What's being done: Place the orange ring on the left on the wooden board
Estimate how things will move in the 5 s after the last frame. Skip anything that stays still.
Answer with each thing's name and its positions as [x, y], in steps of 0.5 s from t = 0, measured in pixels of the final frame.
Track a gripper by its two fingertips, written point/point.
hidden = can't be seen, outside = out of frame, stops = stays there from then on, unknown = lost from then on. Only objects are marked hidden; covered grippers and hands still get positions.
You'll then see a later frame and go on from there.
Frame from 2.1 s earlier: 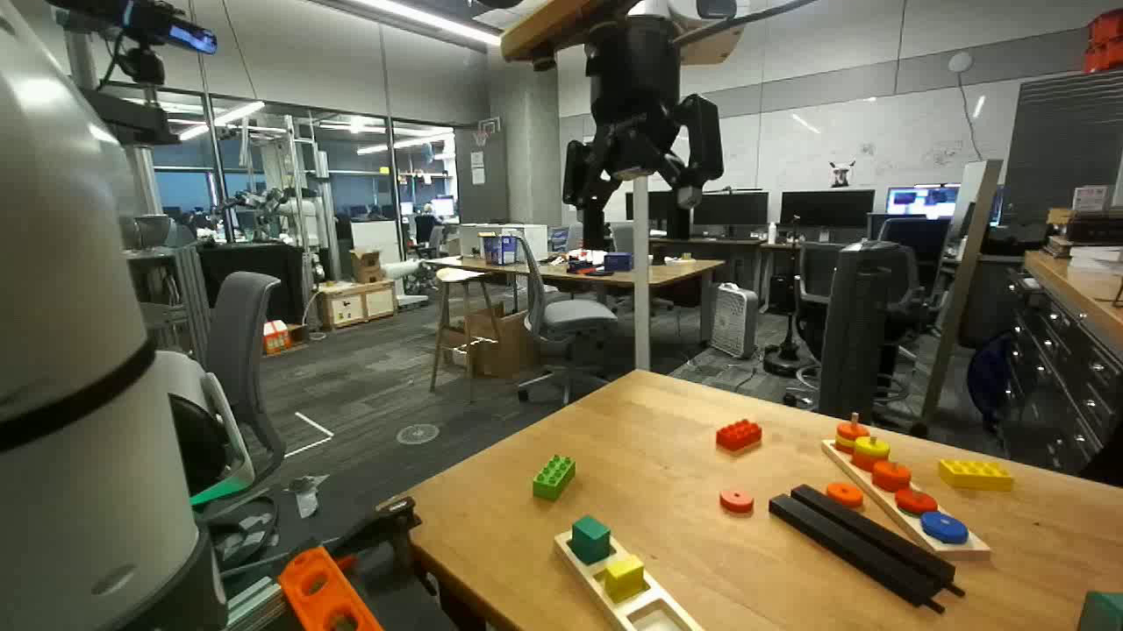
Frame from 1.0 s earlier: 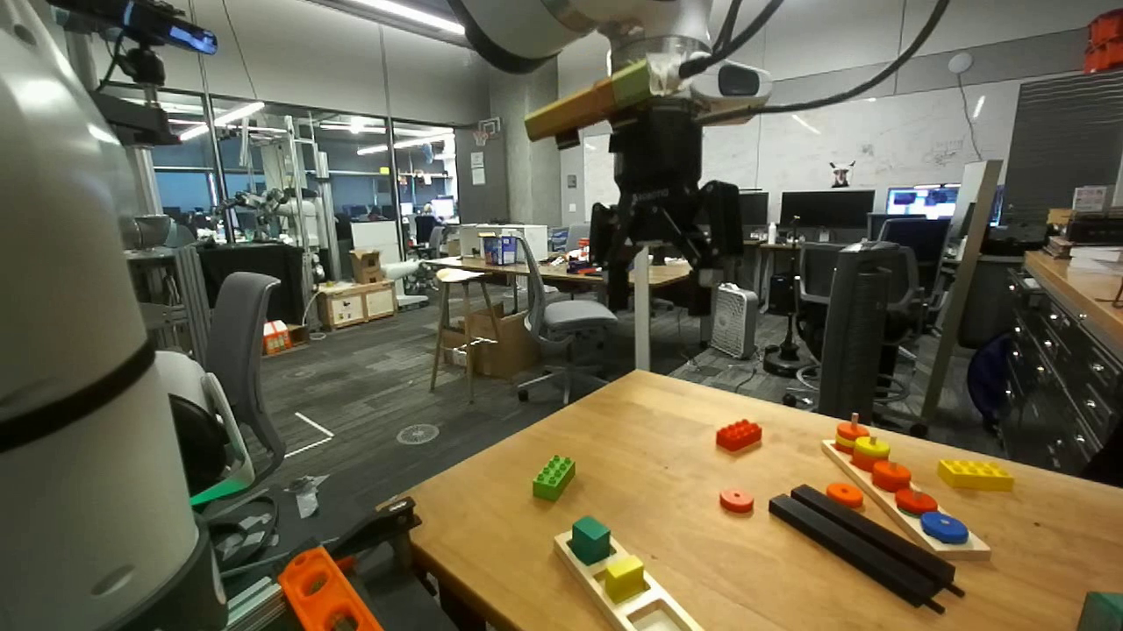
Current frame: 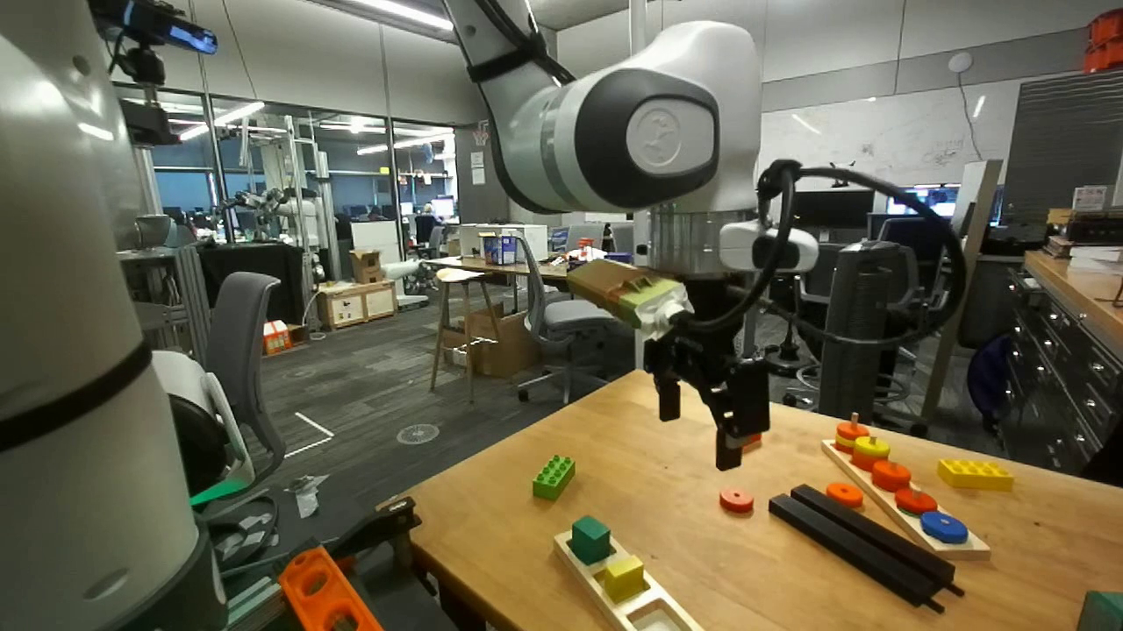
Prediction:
red-orange ring: [737, 501] [737, 501] [737, 501] [737, 501] [737, 501] [737, 501] [739, 502] [740, 503] [747, 496] [779, 429] [831, 415]
gripper: [726, 462]/[670, 420] [744, 504]/[693, 455] [778, 522]/[726, 473] [792, 533]/[740, 485] [780, 524]/[730, 478] [770, 529]/[721, 483] [770, 531]/[722, 486] [761, 518]/[737, 495] [766, 506]/[744, 487] [800, 435]/[774, 424] [848, 390]/[820, 382]

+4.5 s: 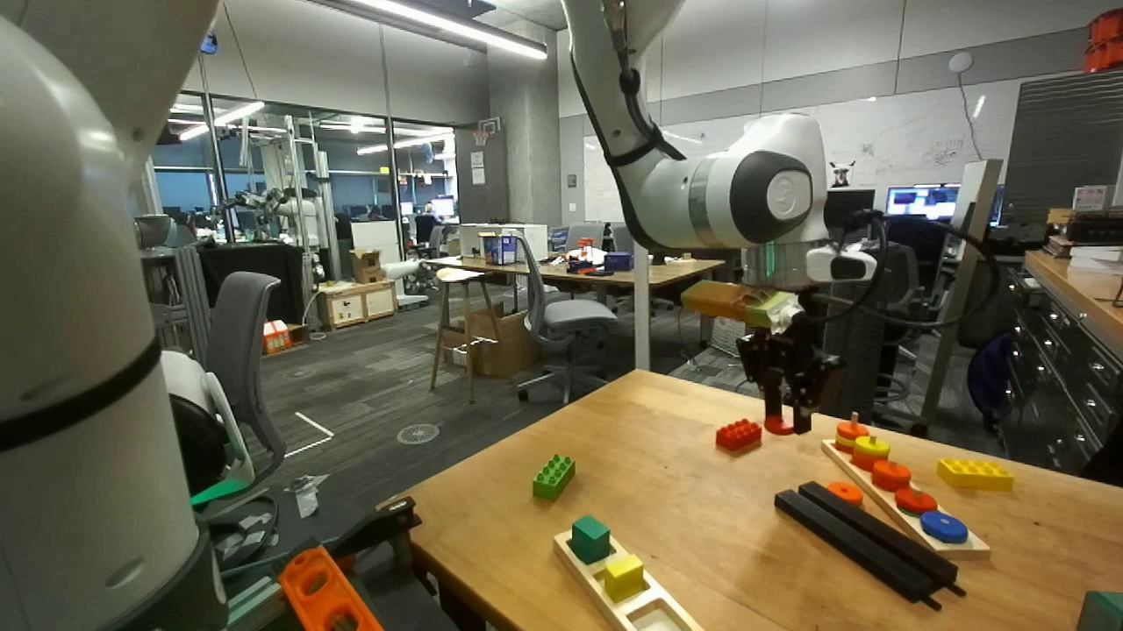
red-orange ring: [781, 424] [834, 415] [884, 410] [904, 437] [925, 464] [926, 475] [921, 481] stops
gripper: [802, 430]/[776, 419] [852, 390]/[824, 382] [915, 415]/[882, 406] [956, 451]/[920, 439] [960, 477]/[924, 464] [955, 493]/[919, 478] [948, 495]/[914, 480] [946, 496]/[913, 480] [943, 497]/[911, 479] [943, 498]/[912, 480] [950, 503]/[918, 485]

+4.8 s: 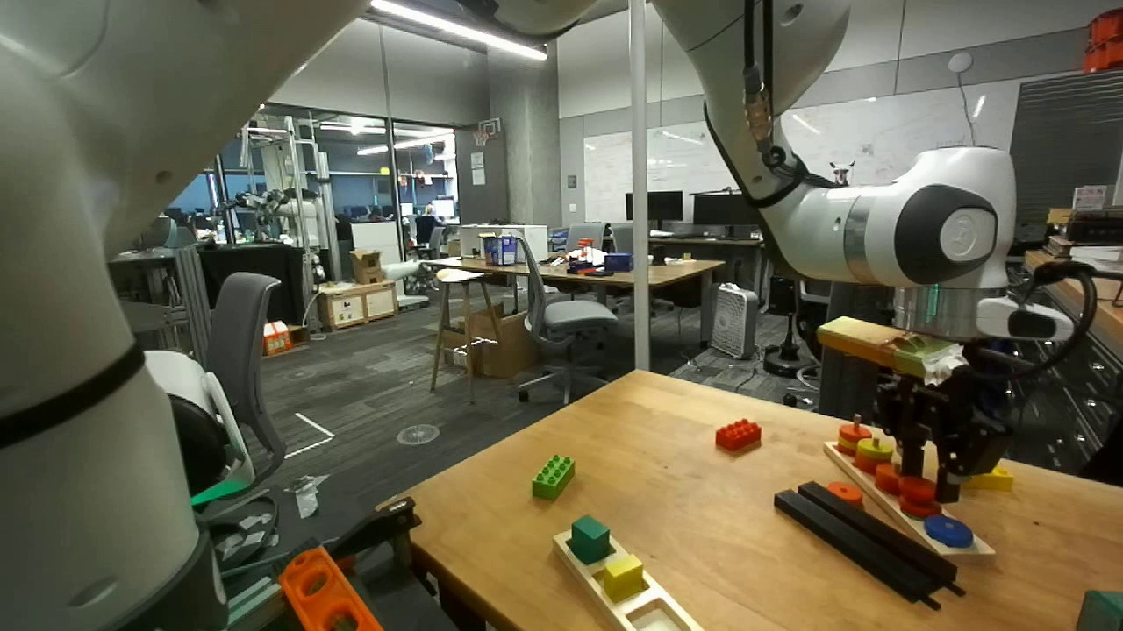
gripper: [948, 502]/[915, 483] [952, 505]/[920, 486] [956, 505]/[923, 486] [961, 505]/[928, 487] [979, 533]/[918, 495] [978, 499]/[905, 460] [921, 346]/[852, 335] [816, 258]/[752, 262] [735, 190]/[665, 204] [695, 149]/[608, 161] [672, 121]/[579, 128]

